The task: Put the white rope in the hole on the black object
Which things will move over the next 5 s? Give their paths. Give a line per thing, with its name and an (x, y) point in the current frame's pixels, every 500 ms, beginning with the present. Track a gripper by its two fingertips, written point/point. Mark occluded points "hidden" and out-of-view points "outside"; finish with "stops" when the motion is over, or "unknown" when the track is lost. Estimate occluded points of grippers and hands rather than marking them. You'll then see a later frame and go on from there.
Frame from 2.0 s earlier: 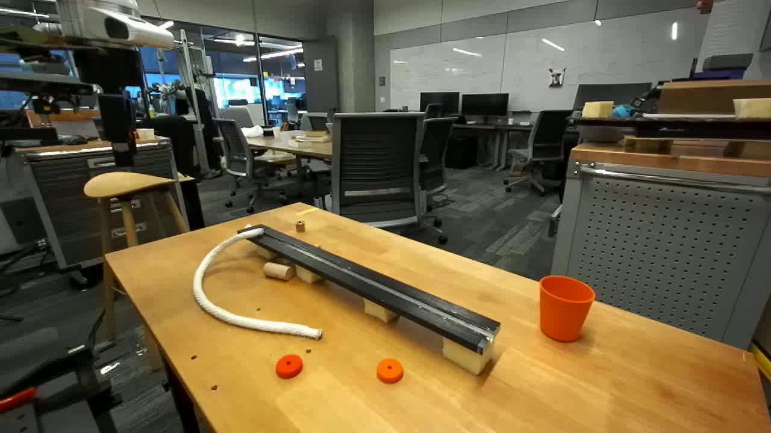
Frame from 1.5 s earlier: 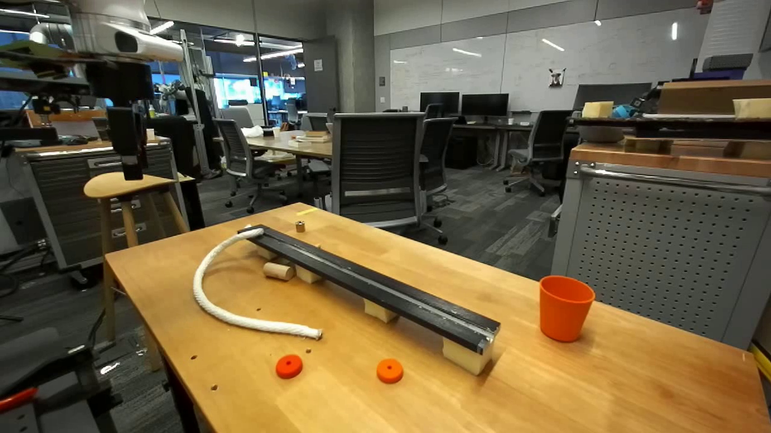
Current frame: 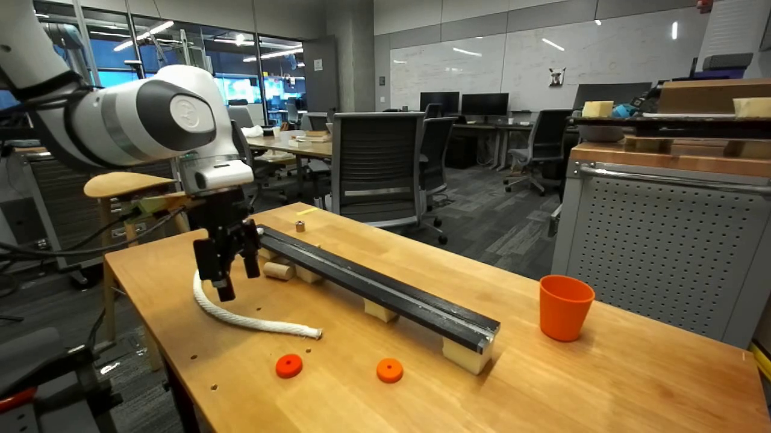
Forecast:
white rope: (212, 308) (212, 308) (212, 308) (213, 308) (214, 306) (231, 299) (254, 289) (282, 281) (301, 278) (308, 278) (325, 276)
gripper: (231, 299)/(255, 278) (254, 318)/(278, 295) (256, 336)/(278, 315) (264, 331)/(273, 323) (267, 328)/(271, 324) (288, 296)/(292, 293) (309, 273)/(313, 271) (337, 265)/(341, 263) (356, 257)/(360, 255) (355, 258)/(359, 256) (391, 263)/(396, 260)

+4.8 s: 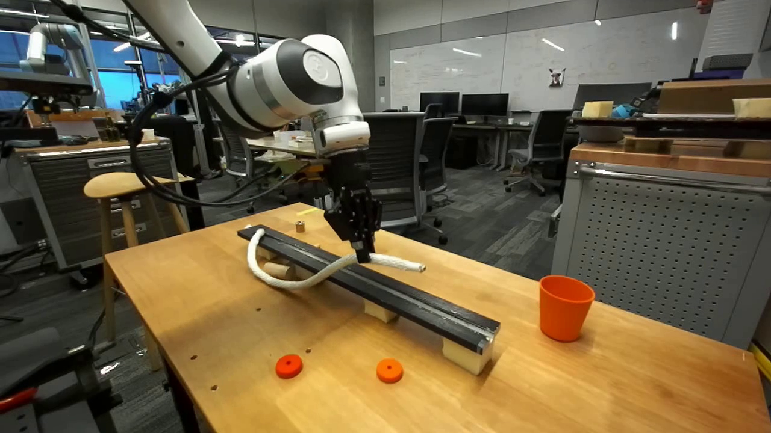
white rope: (314, 279) (341, 271) (357, 268) (359, 272) (364, 274) stops
gripper: (367, 262)/(371, 260) (423, 264)/(428, 261) (419, 284)/(424, 282) (426, 298)/(430, 295) (441, 305)/(445, 302) (443, 304)/(447, 301) (438, 313)/(442, 310) (436, 316)/(440, 313) (430, 316)/(446, 306) (419, 314)/(449, 296) (421, 310)/(451, 292)

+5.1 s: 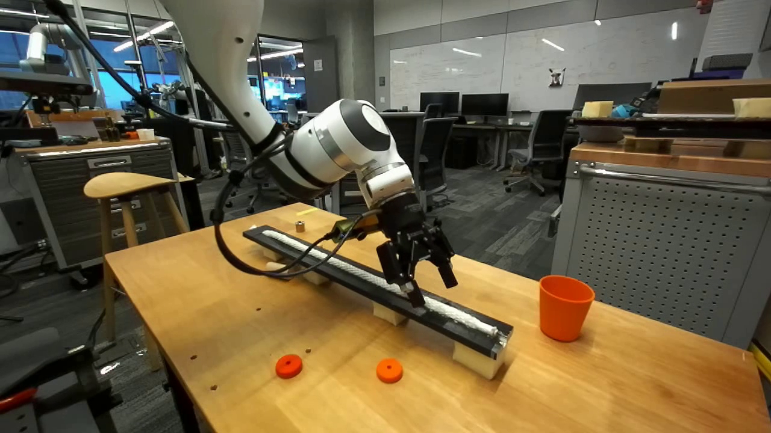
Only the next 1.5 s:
gripper: (423, 304)/(453, 286) (429, 245)/(448, 229) (400, 200)/(405, 189) (358, 197)/(355, 185)

